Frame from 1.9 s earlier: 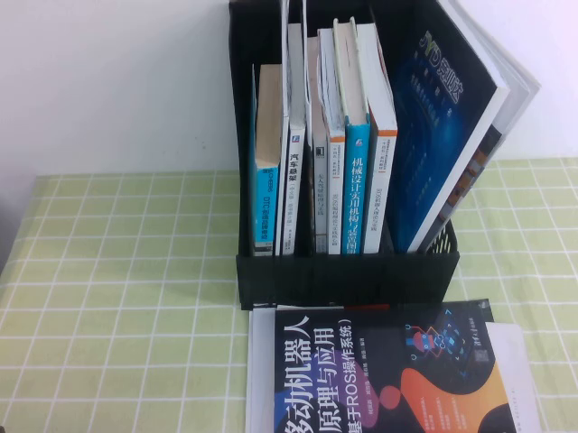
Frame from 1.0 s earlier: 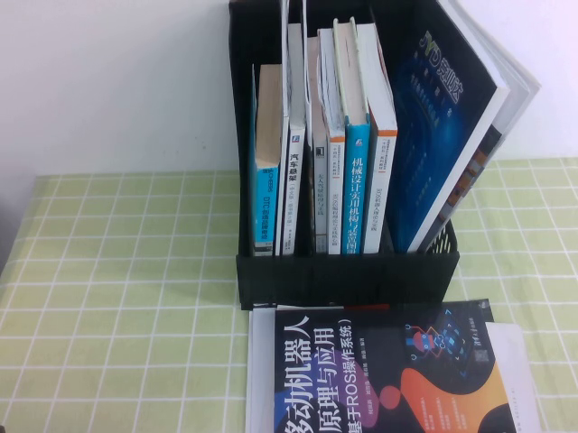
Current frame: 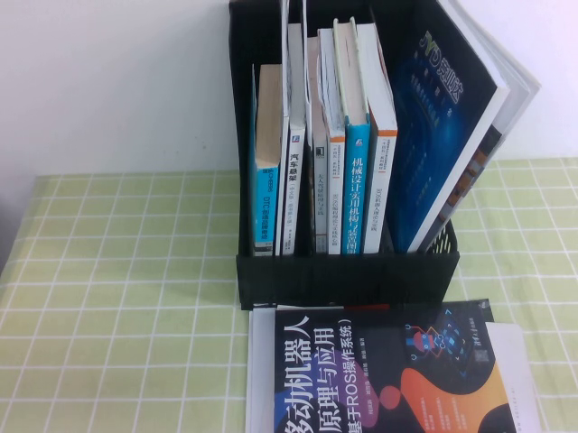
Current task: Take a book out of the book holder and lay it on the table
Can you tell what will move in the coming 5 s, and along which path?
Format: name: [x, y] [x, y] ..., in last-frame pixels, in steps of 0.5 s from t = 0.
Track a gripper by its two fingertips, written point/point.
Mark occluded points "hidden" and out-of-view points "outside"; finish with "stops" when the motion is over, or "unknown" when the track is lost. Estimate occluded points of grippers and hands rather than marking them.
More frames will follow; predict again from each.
large dark blue book: [436, 122] [436, 122] [436, 122] [436, 122] [436, 122] [436, 122] [436, 122] [436, 122] [436, 122] [436, 122] [408, 119]
robot's left gripper: outside outside outside [79, 185]/[79, 185] [315, 79]/[316, 79] [428, 69]/[428, 69] [452, 100]/[452, 100] [521, 56]/[522, 56] [512, 85]/[512, 86] [516, 79]/[516, 79] [423, 96]/[423, 96]
robot's right gripper: outside outside outside outside outside outside outside outside [576, 225]/[576, 225] outside outside

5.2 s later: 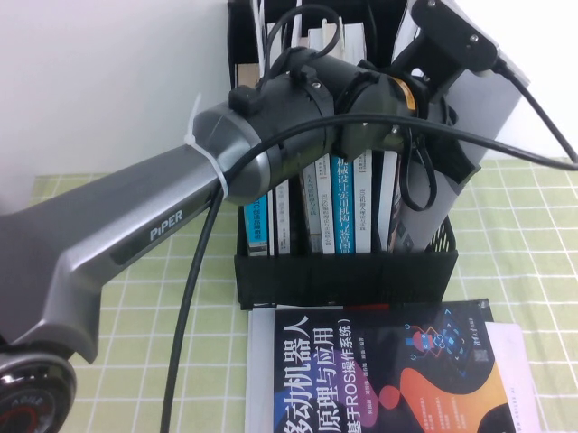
white booklet: [453, 122] [453, 122] [453, 120] [481, 89] [515, 50] [444, 91] [379, 95] hidden hidden [447, 320] [411, 342]
large dark blue book: [390, 117] [390, 117] [390, 117] [404, 117] [421, 117] [426, 119] hidden [433, 120] stops
robot's left gripper: [419, 95]/[419, 95] [418, 96]/[418, 96] [419, 93]/[419, 93] [407, 42]/[407, 42] outside [107, 104]/[107, 104] outside outside outside outside outside
robot's right gripper: [576, 178]/outside [499, 122]/[527, 122] [459, 106]/[483, 108] [459, 89]/[460, 89] outside [414, 6]/[414, 5] outside outside [557, 135]/[559, 134] [427, 262]/[428, 261] [328, 295]/[328, 293]

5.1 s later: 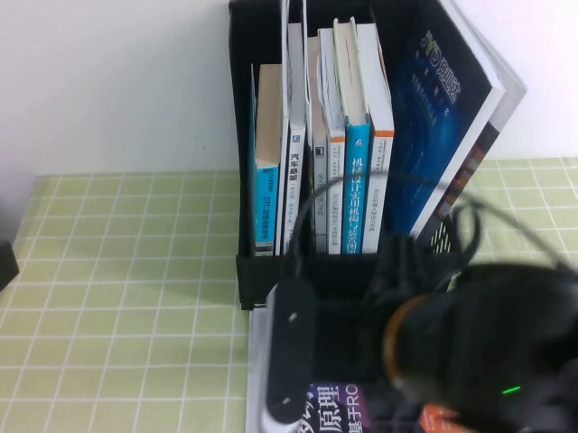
white booklet: [402, 347] [391, 366] [394, 375] stops
robot's left gripper: outside outside outside [25, 336]/[26, 336] [50, 361]/[50, 361] [50, 362]/[50, 362] [33, 372]/[33, 372] outside outside stops
robot's right gripper: [307, 328]/[307, 327] [290, 369]/[293, 359] outside/[265, 404] [425, 343]/[425, 342] outside outside outside outside outside outside outside

